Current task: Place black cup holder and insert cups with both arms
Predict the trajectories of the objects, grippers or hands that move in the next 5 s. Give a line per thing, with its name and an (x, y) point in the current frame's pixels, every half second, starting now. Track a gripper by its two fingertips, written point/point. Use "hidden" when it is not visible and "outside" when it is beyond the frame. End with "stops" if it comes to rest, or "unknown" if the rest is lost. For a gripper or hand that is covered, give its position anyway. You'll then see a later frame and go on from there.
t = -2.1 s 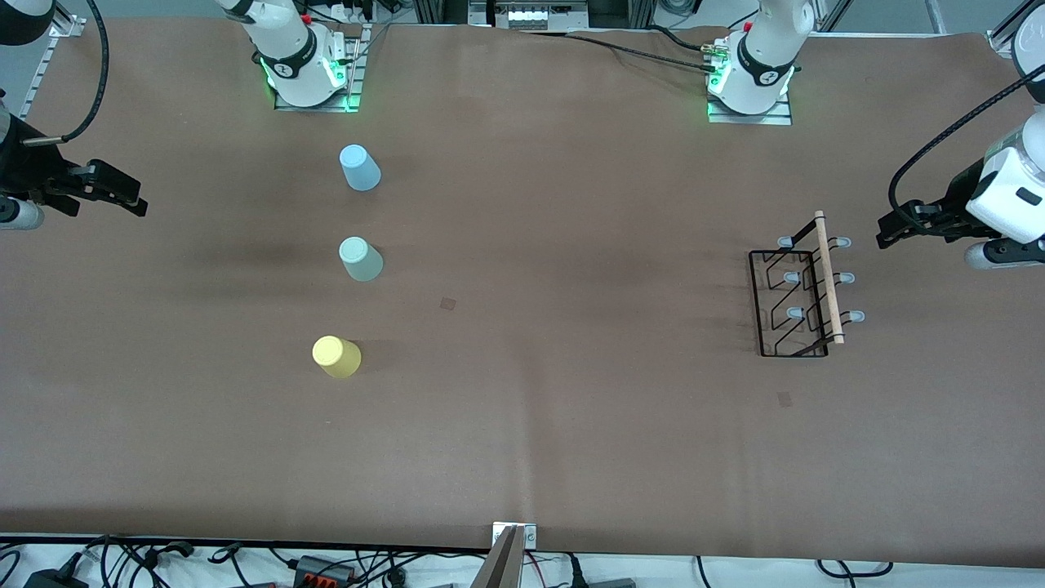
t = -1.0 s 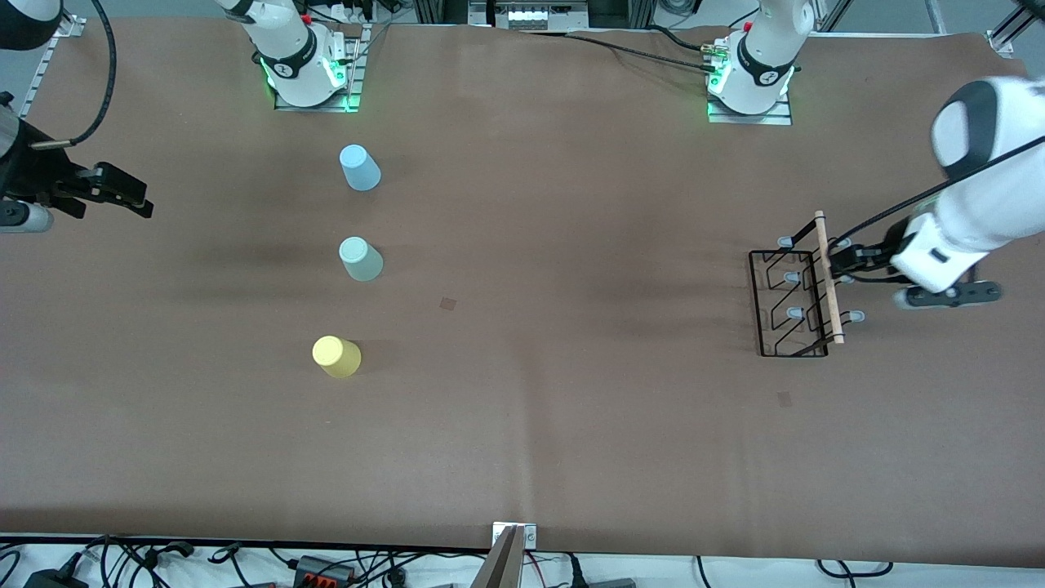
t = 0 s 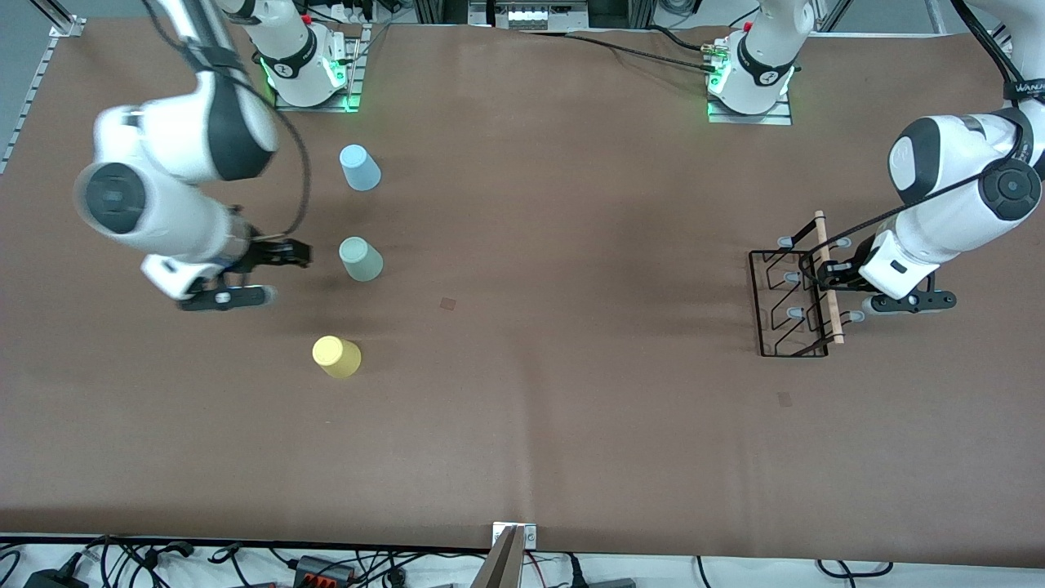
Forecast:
black wire cup holder with wooden handle: (802, 292) (805, 292) (802, 292) (753, 277) (673, 250) (590, 239) (554, 241) (537, 241) (530, 238) stops
pale green cup: (361, 258) (361, 258) (361, 258) (361, 258) (361, 258) (358, 260) (344, 266) (337, 269) (339, 269) (354, 263) (390, 248)
robot's left gripper: (821, 287)/(848, 285) (828, 287)/(839, 286) (827, 286)/(834, 286) (791, 267)/(800, 268) (678, 242)/(687, 243) (590, 220)/(599, 220) (537, 219)/(545, 219) (521, 222)/(530, 221) (516, 228)/(527, 227) (533, 248)/(578, 240) (645, 295)/(700, 289)
robot's right gripper: (251, 267)/(301, 263) (303, 259)/(350, 257) (322, 260)/(366, 260) (329, 255)/(371, 257) (335, 254)/(376, 257) (341, 254)/(370, 256) (317, 262)/(349, 264) (313, 263)/(346, 266) (314, 263)/(346, 266) (322, 262)/(355, 265) (394, 225)/(429, 224)

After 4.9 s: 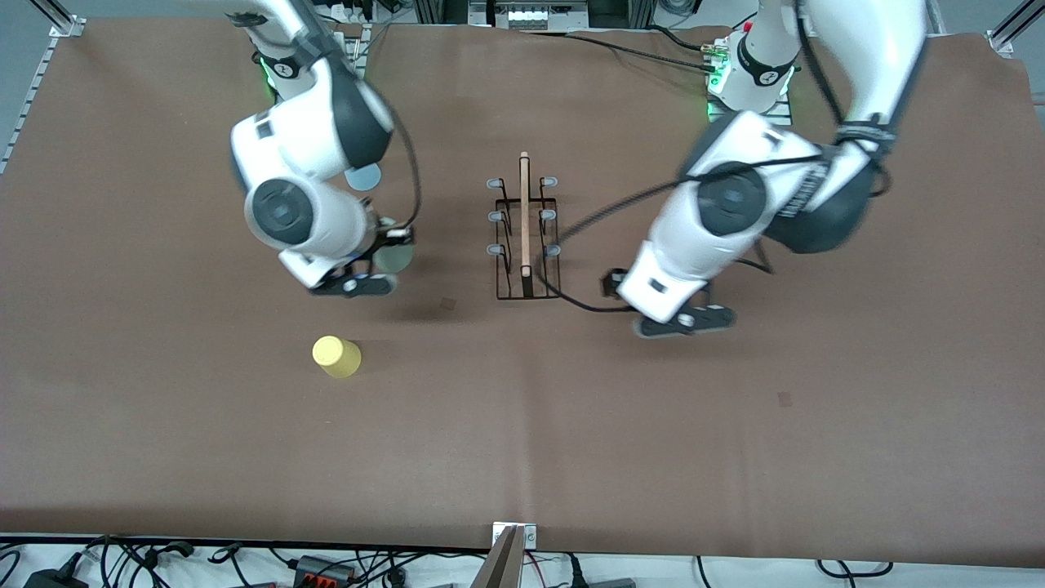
pale green cup: (390, 248) hidden hidden hidden hidden hidden (505, 196) stops
robot's left gripper: (617, 293)/(671, 286) (734, 300)/(792, 298) (891, 268)/(953, 263) (858, 235)/(918, 232) (870, 245)/(930, 239) (875, 246)/(936, 240) stops
robot's right gripper: (369, 239)/(404, 239) (447, 179)/(482, 177) (464, 174)/(497, 172) (472, 176)/(505, 174) (477, 186)/(508, 184) (462, 196)/(509, 197) (328, 271)/(376, 285) (286, 350)/(331, 360) (299, 359)/(342, 367) (299, 354)/(343, 358) (308, 353)/(341, 355)

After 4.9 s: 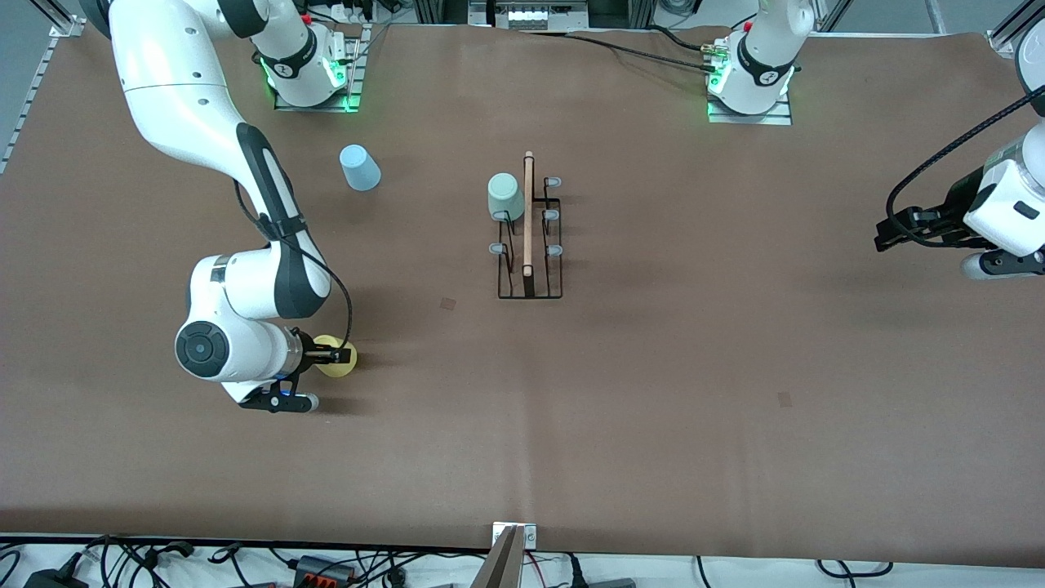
yellow cup: (333, 356) (353, 343) (410, 309) (473, 271) (497, 257) stops
robot's right gripper: (307, 353)/(342, 355) (326, 343)/(359, 343) (418, 292)/(453, 292) (468, 258)/(503, 259) (476, 252)/(509, 252) (481, 252)/(514, 252) (469, 254)/(517, 257) (376, 277)/(432, 286) (271, 310)/(328, 321) (132, 300)/(192, 310) (59, 272)/(124, 277)

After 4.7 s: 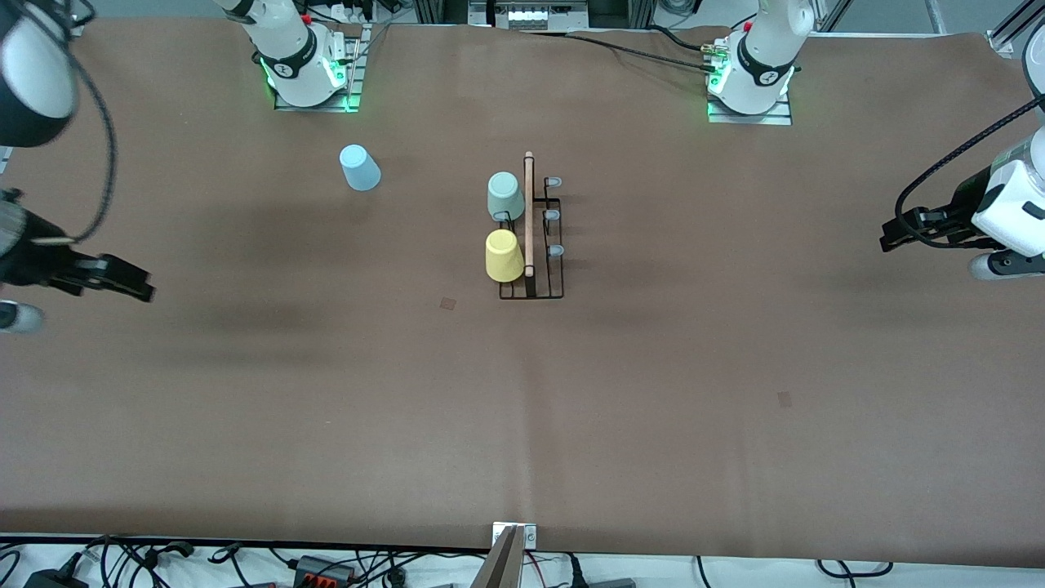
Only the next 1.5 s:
robot's right gripper: (84, 289)/(147, 295) (63, 265)/(127, 269) (77, 222)/(139, 225) (79, 216)/(141, 218)

